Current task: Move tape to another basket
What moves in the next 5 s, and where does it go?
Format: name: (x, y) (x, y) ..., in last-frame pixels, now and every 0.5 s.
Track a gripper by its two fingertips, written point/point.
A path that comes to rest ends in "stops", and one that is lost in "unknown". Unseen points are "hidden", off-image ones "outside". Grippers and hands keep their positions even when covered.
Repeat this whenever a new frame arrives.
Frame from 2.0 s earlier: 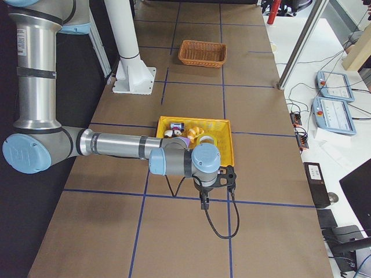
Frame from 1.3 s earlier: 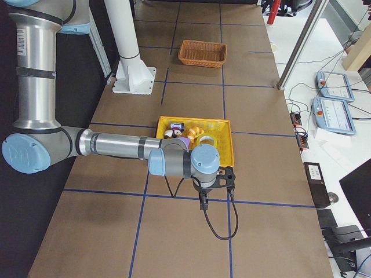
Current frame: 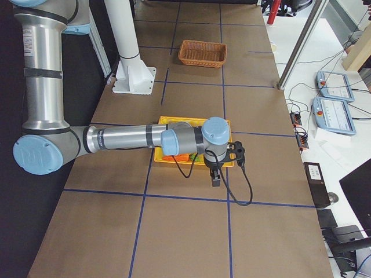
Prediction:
yellow tape roll: (206, 145) (206, 145) (206, 145) (206, 145) (206, 145) (206, 145) (206, 145) (207, 145) (210, 141) (215, 135) (221, 113)
robot's right gripper: (213, 160)/(216, 180) (222, 142)/(224, 159) (219, 132)/(220, 147) (213, 135)/(214, 150) (208, 140)/(209, 154) (207, 144)/(208, 158) (206, 146)/(207, 159) (206, 150)/(206, 157) (207, 150)/(207, 153) (216, 134)/(216, 137) (221, 111)/(221, 114)

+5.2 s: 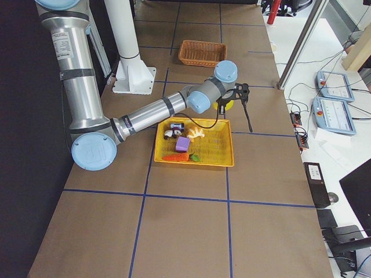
yellow tape roll: (223, 103) (217, 84) (212, 66) (206, 50) (198, 47) (191, 43) (183, 39) (175, 34) (172, 34) stops
robot's left gripper: outside (210, 10)/(210, 13) (202, 25)/(205, 25) (201, 28)/(204, 27) (200, 27)/(203, 25) (193, 27)/(197, 22) (183, 29)/(189, 20) (180, 26)/(188, 14) (174, 29)/(183, 17) (171, 32)/(179, 20) (170, 34)/(178, 23)
robot's right gripper: (221, 103)/(221, 107) (213, 88)/(212, 91) (208, 69)/(207, 73) (204, 57)/(204, 60) (198, 53)/(197, 56) (191, 52)/(191, 55) (183, 47)/(182, 50) (174, 42)/(174, 45) (170, 40)/(170, 43) stops

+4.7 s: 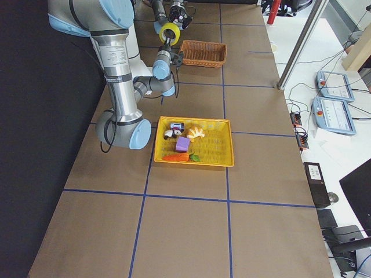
yellow tape roll: (169, 34) (169, 34) (169, 33) (169, 33) (169, 33) (178, 29) (188, 27) (194, 33) (201, 38) (203, 44) (204, 50)
robot's left gripper: (170, 33)/(179, 22) (170, 34)/(178, 23) (170, 34)/(178, 24) (172, 32)/(175, 27) (173, 29)/(175, 27) (183, 23)/(185, 21) (195, 24)/(196, 22) (201, 31)/(202, 30) (203, 39)/(204, 39) (200, 51)/(200, 51) (201, 52)/(201, 53)
robot's right gripper: (168, 40)/(168, 43) (168, 40)/(167, 43) (168, 39)/(168, 43) (170, 35)/(167, 48) (170, 34)/(167, 48) (171, 34)/(167, 48) (179, 36)/(176, 50) (198, 46)/(195, 62) (209, 62)/(207, 78) (219, 86)/(220, 101) (218, 107)/(222, 122)

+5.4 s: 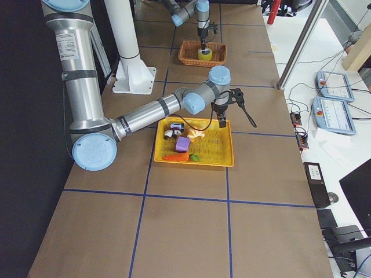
robot's left gripper: (203, 50)/(203, 53) (206, 35)/(205, 42) (213, 13)/(211, 19) outside/(210, 2) outside outside stops
robot's right gripper: (217, 112)/(221, 127) (214, 127)/(219, 141) (210, 141)/(214, 158) (196, 165)/(199, 185) (193, 176)/(196, 197) (196, 176)/(198, 197) (199, 175)/(200, 196) (199, 175)/(200, 197) (201, 178)/(202, 200) (203, 187)/(204, 209) (202, 182)/(202, 204)

